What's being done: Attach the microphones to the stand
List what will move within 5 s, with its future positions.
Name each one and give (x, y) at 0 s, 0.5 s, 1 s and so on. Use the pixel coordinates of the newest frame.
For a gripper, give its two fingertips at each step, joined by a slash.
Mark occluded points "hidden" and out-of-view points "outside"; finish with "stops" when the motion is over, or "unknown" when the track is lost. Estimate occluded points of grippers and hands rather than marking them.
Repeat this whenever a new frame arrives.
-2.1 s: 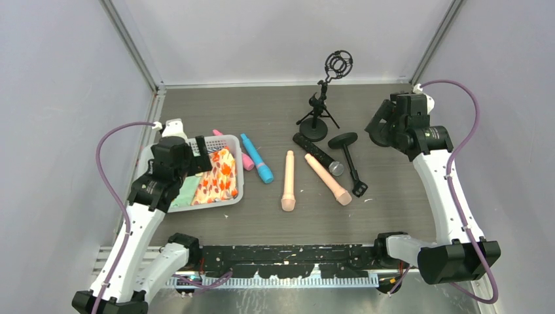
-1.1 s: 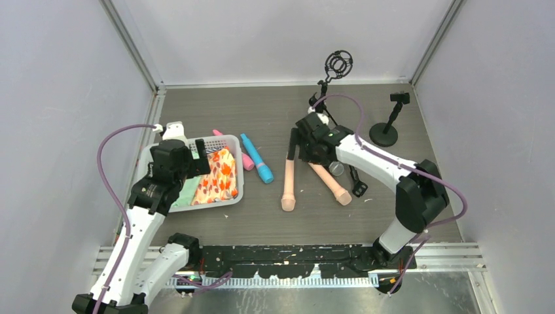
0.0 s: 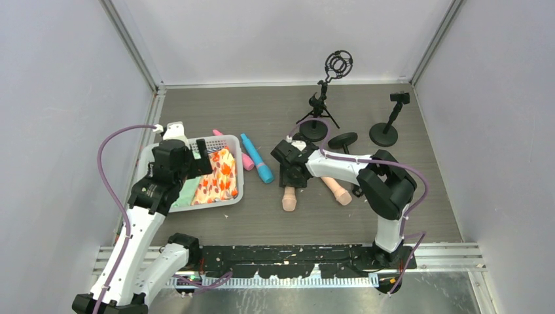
peach microphone: (289, 182) (293, 164) (295, 154) (294, 152) (292, 146) (289, 139) (287, 138) (282, 134) (271, 122) (260, 112) (253, 108)
robot's left gripper: (179, 164)/(208, 159) (193, 151)/(220, 146) (230, 135)/(254, 133) (243, 115)/(265, 118) (257, 123)/(275, 134) (269, 139)/(284, 152) (275, 145)/(283, 153) (277, 147)/(282, 152) (262, 134)/(269, 138) (256, 125)/(264, 128) (248, 122)/(256, 125)
robot's right gripper: (285, 186)/(296, 187) (288, 171)/(298, 170) (290, 158)/(300, 154) (299, 159)/(304, 147) (299, 146)/(298, 134) (291, 138)/(287, 129) (288, 137)/(284, 128) (288, 140)/(281, 117) (290, 148)/(299, 120) (293, 116)/(318, 111) (284, 105)/(298, 119)

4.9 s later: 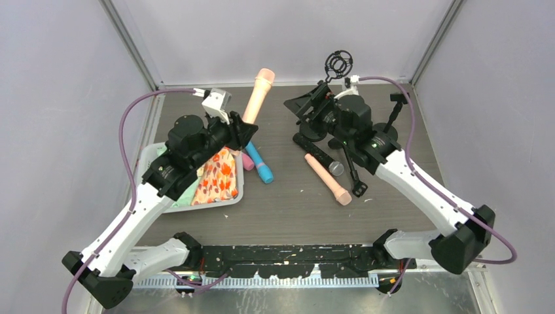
peach microphone: (253, 108) (253, 108) (257, 111) (261, 115) (262, 117) (284, 114) (344, 123) (369, 139) (373, 146) stops
robot's left gripper: (248, 122)/(256, 125) (248, 121)/(256, 124) (253, 124)/(261, 127) (256, 128)/(264, 131) (258, 130)/(265, 133) (251, 127)/(273, 135) (273, 116)/(294, 122) (297, 80)/(316, 85) (301, 89)/(315, 92) (307, 91)/(319, 95) (312, 99)/(317, 101)
robot's right gripper: (285, 104)/(300, 118) (279, 110)/(293, 123) (268, 101)/(280, 110) (254, 102)/(266, 109) (252, 104)/(260, 108) (273, 102)/(282, 106) (353, 105)/(364, 110) (365, 127)/(377, 131) (366, 131)/(378, 136) stops

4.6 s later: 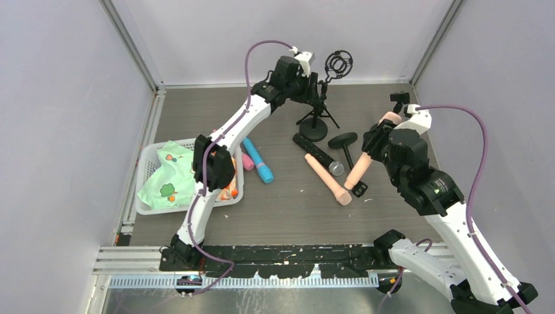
peach microphone: (373, 149) (373, 150) (372, 153) (371, 154) (368, 155) (370, 153) (373, 151) (364, 153) (359, 153) stops
peach microphone: (330, 180) (330, 180) (327, 183) (322, 188) (319, 193) (318, 199) stops
black microphone with silver head: (318, 154) (318, 154) (315, 159) (309, 171) (306, 180) stops
black round-base microphone stand: (314, 120) (314, 120) (297, 124) (279, 138) (293, 154) stops
robot's left gripper: (308, 94)/(319, 97) (313, 99)/(315, 100) (294, 101)/(295, 102) (277, 117)/(279, 117) (289, 137)/(291, 137) (276, 146)/(299, 139) (275, 140)/(302, 137) (274, 119)/(294, 122) (290, 121)/(304, 131) (293, 125)/(305, 134) (297, 133)/(306, 139)
robot's right gripper: (367, 134)/(379, 138) (367, 135)/(379, 140) (366, 138)/(378, 142) (365, 139)/(376, 143) (362, 141)/(373, 145) (364, 140)/(376, 144) (369, 136)/(380, 140) (356, 138)/(367, 140) (349, 139)/(360, 140) stops

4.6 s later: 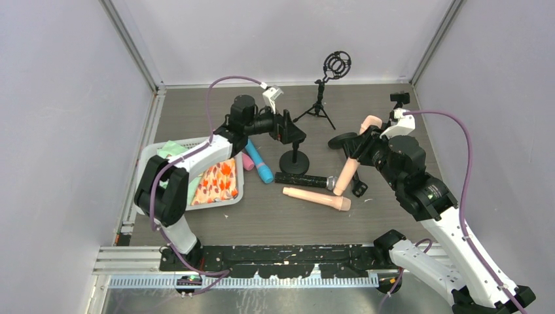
peach microphone: (357, 154) (358, 155) (358, 153) (359, 148) (360, 143) (360, 137) (359, 135) (357, 134) (356, 132) (351, 122) (338, 110)
robot's left gripper: (295, 127)/(306, 135) (297, 133)/(305, 138) (302, 133)/(311, 137) (296, 125)/(306, 126) (290, 127)/(309, 129) (292, 136)/(311, 145) (294, 128)/(310, 135) (298, 131)/(308, 135) (302, 130)/(307, 133) (304, 135)/(309, 137) (303, 135)/(308, 137)
robot's right gripper: (348, 139)/(359, 141) (348, 139)/(358, 141) (354, 138)/(364, 141) (358, 131)/(367, 136) (356, 129)/(366, 134) (356, 120)/(366, 125) (355, 120)/(364, 125) (353, 119)/(362, 124) (351, 118)/(360, 122) (349, 105)/(358, 108) (331, 95)/(341, 96)

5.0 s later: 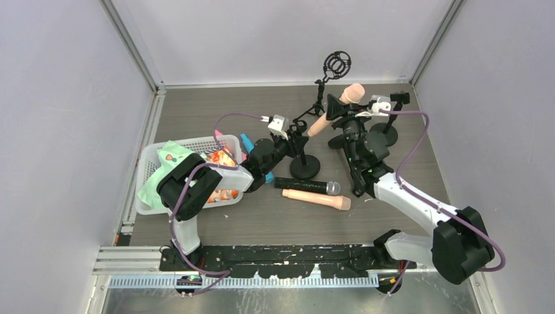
peach microphone: (337, 109) (331, 109) (326, 108) (320, 108) (318, 111) (319, 111) (315, 109) (310, 107) (309, 106) (319, 123) (320, 128)
robot's right gripper: (330, 94)/(341, 95) (326, 83)/(337, 83) (318, 87)/(328, 87) (310, 100)/(320, 98) (310, 103)/(320, 102) (308, 106)/(318, 105) (302, 106)/(313, 105) (298, 107)/(309, 106) (297, 110)/(308, 109) (308, 121)/(318, 121) (311, 123)/(320, 124)

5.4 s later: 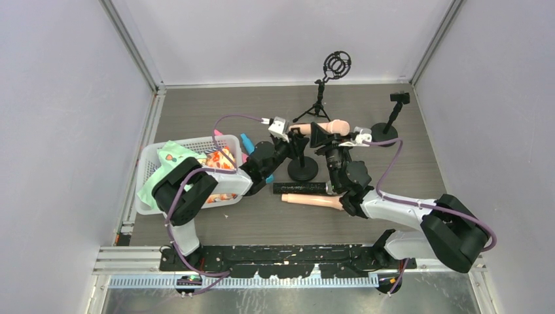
peach microphone: (321, 128) (315, 120) (311, 118) (309, 119) (313, 128) (320, 135) (323, 138) (323, 138) (323, 138) (321, 133) (319, 127)
robot's right gripper: (312, 124)/(321, 125) (305, 119)/(314, 120) (297, 120)/(306, 121) (294, 119)/(303, 120) (300, 139)/(323, 138) (311, 146)/(335, 143) (314, 140)/(338, 139) (310, 141)/(329, 140) (315, 142)/(329, 141) (312, 138)/(325, 136) (305, 128)/(319, 126)

